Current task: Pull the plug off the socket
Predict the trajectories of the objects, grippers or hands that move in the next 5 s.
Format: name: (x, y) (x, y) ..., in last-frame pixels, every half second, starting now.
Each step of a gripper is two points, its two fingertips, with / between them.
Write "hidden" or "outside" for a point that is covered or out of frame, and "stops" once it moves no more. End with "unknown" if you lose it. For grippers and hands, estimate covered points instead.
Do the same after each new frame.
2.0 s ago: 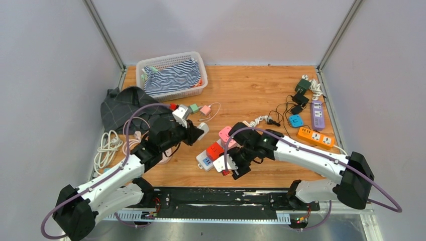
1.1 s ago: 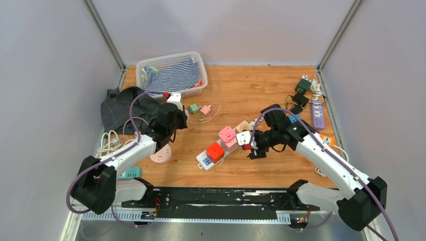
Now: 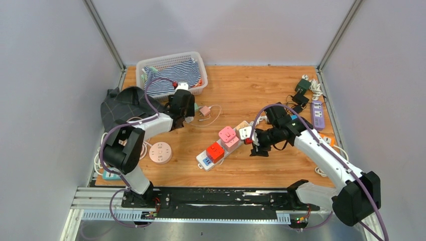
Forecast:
robot's left gripper: (177, 108)/(190, 108) (177, 111)/(192, 111) (187, 122)/(200, 127) (198, 131)/(208, 141) (199, 135)/(209, 145) (206, 142)/(215, 154) (208, 142)/(222, 153) (209, 140)/(224, 153) (210, 143)/(222, 155) (211, 145)/(222, 156) (212, 146)/(223, 157)

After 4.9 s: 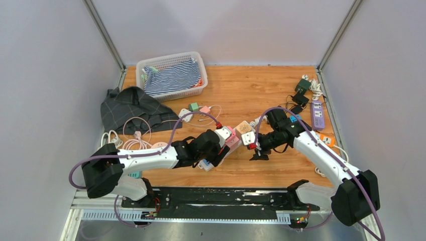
white power strip: (226, 146) (226, 146) (226, 146) (226, 146) (227, 146) (227, 146) (229, 146) (232, 146) (236, 147) stops
pink cube plug: (230, 136) (230, 136) (230, 136) (230, 136) (231, 136) (232, 136) (233, 136) (237, 136) (240, 137) stops
beige cube plug: (244, 129) (244, 129) (244, 129) (244, 129) (244, 129) (245, 129) (246, 129) (251, 130) (255, 132) stops
robot's left gripper: (212, 146)/(223, 157) (212, 147)/(222, 157) (212, 147)/(222, 157) (213, 148)/(222, 157) (213, 148)/(222, 157) (215, 148)/(224, 157) (217, 148)/(225, 156) (221, 147)/(228, 157) (225, 147)/(231, 157) stops
robot's right gripper: (250, 160)/(245, 147) (250, 159)/(245, 146) (250, 159)/(246, 146) (250, 159)/(246, 146) (250, 160)/(246, 146) (250, 159)/(246, 146) (250, 157)/(248, 144) (250, 136)/(252, 129) (251, 131)/(258, 120) (253, 133)/(261, 122) (252, 132)/(259, 125)

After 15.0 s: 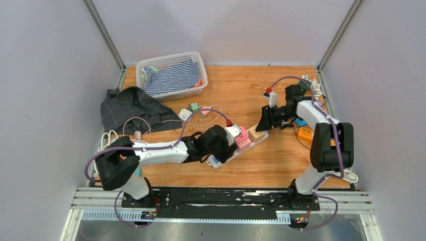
red cube plug: hidden hidden hidden hidden (223, 148) (211, 151) (204, 150) (201, 144) (197, 137) (194, 126) (193, 121)
robot's left gripper: (223, 146)/(231, 155) (223, 146)/(231, 156) (222, 146)/(230, 155) (222, 145)/(230, 154) (220, 143)/(228, 151) (206, 144)/(216, 152) (200, 144)/(209, 150) (197, 140)/(206, 145) (193, 134)/(202, 137) (189, 120)/(199, 119) (190, 119)/(198, 117)
robot's right gripper: (256, 130)/(260, 128) (256, 130)/(260, 128) (256, 131)/(260, 129) (256, 131)/(260, 129) (256, 131)/(260, 129) (256, 132)/(264, 129) (260, 130)/(268, 124) (265, 132)/(272, 119) (267, 144)/(274, 130) (269, 144)/(277, 129) (270, 146)/(278, 130)

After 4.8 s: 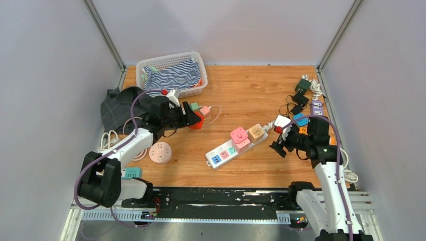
red cube plug: (196, 120) (187, 121) (182, 123) (180, 126) (179, 127) (179, 127) (179, 127) (179, 127) hidden hidden (179, 127)
robot's left gripper: (192, 120)/(200, 118) (183, 121)/(192, 119) (178, 121)/(187, 118) (173, 124)/(185, 121) (164, 117)/(178, 114) (167, 118)/(181, 114) (185, 123)/(198, 123) (199, 117)/(210, 123) (216, 122)/(222, 127) (227, 124)/(234, 131) (229, 128)/(235, 133)
robot's right gripper: (270, 145)/(278, 129) (270, 146)/(278, 130) (270, 146)/(278, 130) (270, 147)/(278, 130) (270, 147)/(278, 131) (270, 148)/(277, 132) (270, 148)/(277, 131) (265, 149)/(271, 128) (258, 155)/(255, 134) (254, 150)/(250, 135) (251, 152)/(247, 139)

